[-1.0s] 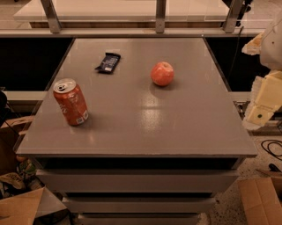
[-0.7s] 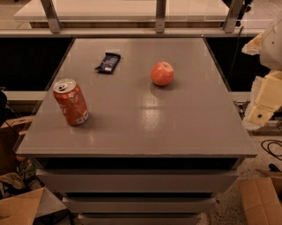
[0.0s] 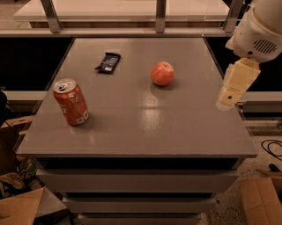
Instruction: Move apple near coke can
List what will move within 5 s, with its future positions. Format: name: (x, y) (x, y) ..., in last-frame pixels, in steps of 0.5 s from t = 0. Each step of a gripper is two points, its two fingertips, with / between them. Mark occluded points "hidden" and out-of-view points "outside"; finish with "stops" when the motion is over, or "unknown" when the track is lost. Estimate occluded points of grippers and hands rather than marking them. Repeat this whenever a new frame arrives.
robot gripper: (223, 108)/(227, 46) (199, 90)/(212, 41) (177, 76)/(207, 40) (162, 70)/(204, 46) (157, 68)/(205, 49) (149, 68)/(200, 54) (142, 71)/(193, 62) (137, 75)/(188, 66) (133, 77)/(183, 69) (138, 79)/(177, 71) (147, 80)/(174, 72)

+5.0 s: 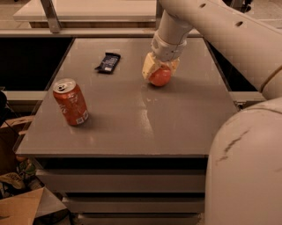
red apple: (159, 75) (154, 71) (142, 65) (142, 65) (134, 68) (122, 71) (113, 78) (106, 85) (98, 93) (100, 94) (103, 95)
robot gripper: (147, 80)/(174, 72) (140, 75)/(168, 69) (128, 67)/(157, 64) (127, 68)/(156, 64) (119, 70)/(149, 68) (107, 73)/(138, 73) (97, 79)/(130, 81) (89, 86)/(122, 90) (81, 94)/(114, 99) (80, 94)/(117, 100) (76, 91)/(125, 98)

